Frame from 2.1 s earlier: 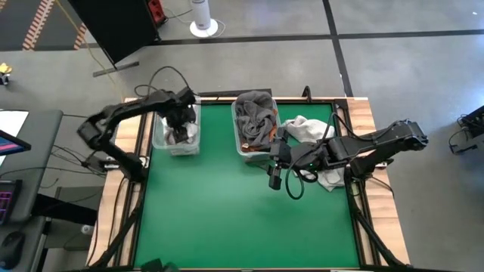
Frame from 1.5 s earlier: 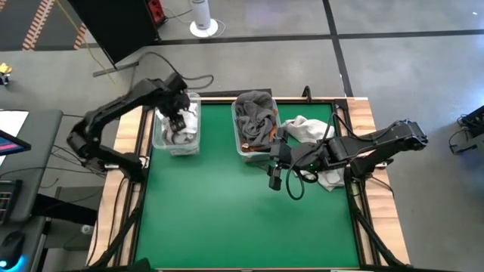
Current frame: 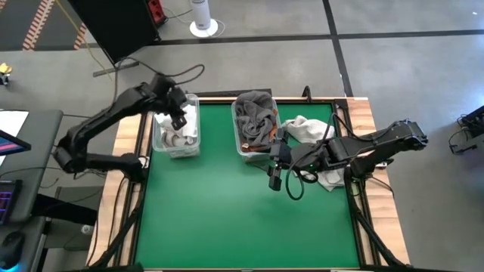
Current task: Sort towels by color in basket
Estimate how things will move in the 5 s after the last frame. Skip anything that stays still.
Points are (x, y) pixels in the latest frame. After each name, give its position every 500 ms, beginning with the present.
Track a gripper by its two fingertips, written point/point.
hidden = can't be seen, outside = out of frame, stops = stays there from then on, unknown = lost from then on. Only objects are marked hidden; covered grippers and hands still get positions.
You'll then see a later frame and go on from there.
white towel: (308, 131) (308, 131) (308, 131) (309, 132) (312, 133) (315, 133) (314, 130) (294, 114) (275, 129) (255, 140) (252, 143)
robot's left gripper: (183, 107)/(186, 114) (204, 113)/(205, 121) (213, 144)/(212, 153) (207, 136)/(207, 146) (206, 136)/(206, 146) (191, 135)/(192, 145) (188, 130)/(190, 140) (189, 130)/(191, 139) (207, 128)/(209, 138) (229, 126)/(231, 138) (238, 123)/(240, 139)
robot's right gripper: (252, 164)/(254, 151) (266, 150)/(272, 139) (288, 142)/(295, 133) (304, 139)/(312, 132) (294, 122)/(300, 114) (298, 135)/(301, 130) (307, 126)/(308, 126) (302, 101)/(303, 100) (272, 117)/(272, 116) (242, 131)/(242, 130) (236, 141)/(236, 141)

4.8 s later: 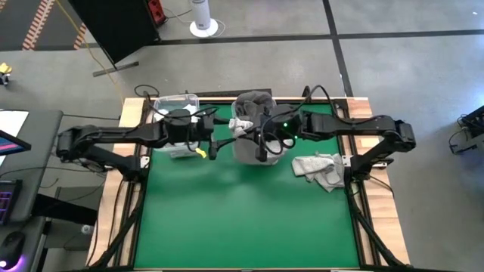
white towel: (254, 143) (249, 143) (234, 138) (205, 124) (179, 112) (176, 117) (178, 121) (178, 123) (179, 124) stops
robot's left gripper: (234, 122)/(236, 138) (240, 125)/(242, 138) (235, 128)/(235, 128) (183, 97)/(184, 97) (167, 92)/(167, 92) (165, 103)/(165, 103) (167, 115)/(168, 115) (172, 118)/(172, 119) (177, 125)/(178, 127) (171, 121)/(174, 129) (168, 113)/(173, 123)
robot's right gripper: (238, 137)/(238, 136) (235, 141)/(235, 140) (242, 144)/(242, 135) (257, 141)/(260, 128) (257, 143)/(259, 130) (257, 144)/(259, 131) (256, 152)/(257, 138) (256, 159)/(257, 145) (257, 162)/(258, 148) (258, 162)/(260, 148) (258, 152)/(261, 139)

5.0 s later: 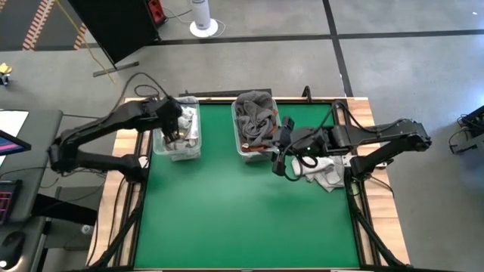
white towel: (180, 127) (180, 127) (180, 127) (180, 127) (180, 128) (180, 128) (180, 128) (178, 131) (172, 134) stops
robot's left gripper: (168, 113)/(173, 123) (179, 114)/(184, 123) (182, 126)/(186, 134) (182, 118)/(188, 125) (181, 128)/(187, 134) (178, 118)/(183, 125) (181, 117)/(185, 126) (180, 135)/(183, 143) (177, 119)/(179, 129) (176, 134)/(178, 143) (175, 139)/(177, 147)
robot's right gripper: (258, 152)/(261, 139) (257, 148)/(260, 135) (256, 155)/(259, 141) (256, 155)/(259, 141) (256, 156)/(259, 142) (256, 156)/(259, 142) (256, 158)/(259, 144) (253, 165)/(255, 151) stops

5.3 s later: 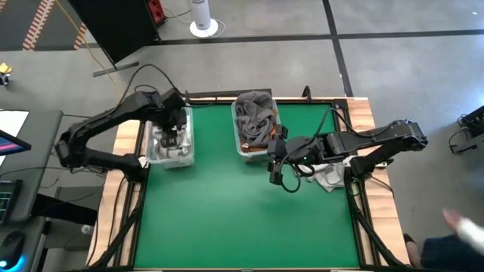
light gray towel: (321, 170) (321, 170) (321, 170) (321, 170) (321, 170) (321, 170) (322, 170) (324, 171) (303, 167) (273, 162) (251, 158)
clear basket of dark towels: (257, 127) (257, 127) (257, 127) (257, 127) (257, 127) (257, 127) (257, 127) (257, 127) (257, 127) (252, 129) (248, 130)
robot's left gripper: (175, 125)/(176, 134) (168, 138)/(169, 147) (167, 137)/(168, 146) (170, 117)/(172, 127) (196, 134)/(196, 145) (199, 140)/(198, 151) (189, 136)/(189, 149) (188, 137)/(188, 149) (198, 136)/(198, 148) (218, 144)/(218, 156) (229, 144)/(230, 157)
robot's right gripper: (253, 162)/(256, 147) (253, 162)/(256, 148) (253, 162)/(256, 147) (257, 164)/(259, 150) (295, 164)/(299, 152) (303, 164)/(307, 155) (299, 168)/(303, 159) (303, 166)/(304, 164) (299, 158)/(300, 157) (265, 144)/(265, 144) (250, 141)/(250, 140)

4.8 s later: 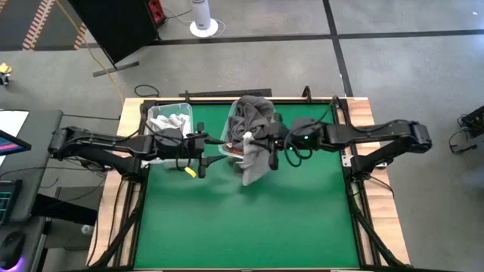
light gray towel: (254, 159) (247, 157) (239, 160) (239, 161) (231, 181) (220, 193) (217, 188) (210, 176) (204, 171) (206, 173) (211, 176)
clear basket of dark towels: (248, 131) (247, 129) (244, 131) (244, 132) (240, 141) (237, 150) (238, 146) (239, 139) stops
robot's left gripper: (226, 144)/(227, 156) (236, 141)/(236, 156) (245, 140)/(246, 155) (240, 148)/(240, 149) (232, 179)/(232, 179) (215, 189)/(215, 190) (208, 187)/(208, 188) (201, 180)/(201, 180) (191, 172)/(191, 173) (198, 169)/(198, 169) (211, 170)/(211, 170)
robot's right gripper: (250, 142)/(251, 141) (243, 141)/(243, 140) (235, 150)/(235, 149) (242, 158)/(243, 150) (260, 146)/(262, 138) (253, 152)/(254, 144) (259, 141)/(261, 134) (266, 136)/(269, 129) (267, 134)/(270, 128) (262, 141)/(264, 133) (246, 159)/(246, 149)

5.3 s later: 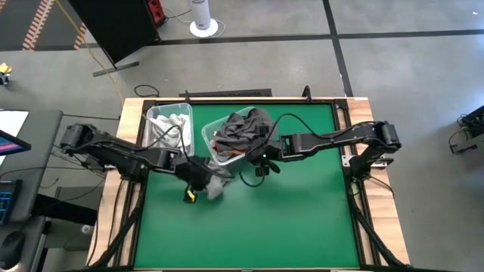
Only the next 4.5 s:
light gray towel: (214, 178) (201, 165) (188, 151) (174, 136) (168, 135) (168, 140) stops
robot's left gripper: (213, 187)/(213, 188) (202, 193)/(202, 194) (191, 156)/(191, 157) (170, 117)/(171, 117) (167, 122)/(168, 123) (175, 137)/(176, 137) (173, 140)/(174, 143) (172, 132)/(176, 142) (171, 122)/(175, 133) (169, 132)/(173, 142)
robot's right gripper: (247, 154)/(247, 143) (252, 151)/(252, 141) (270, 149)/(270, 139) (273, 141)/(275, 130) (270, 144)/(272, 133) (267, 150)/(268, 139) (265, 155)/(266, 144) (264, 158)/(266, 147) stops

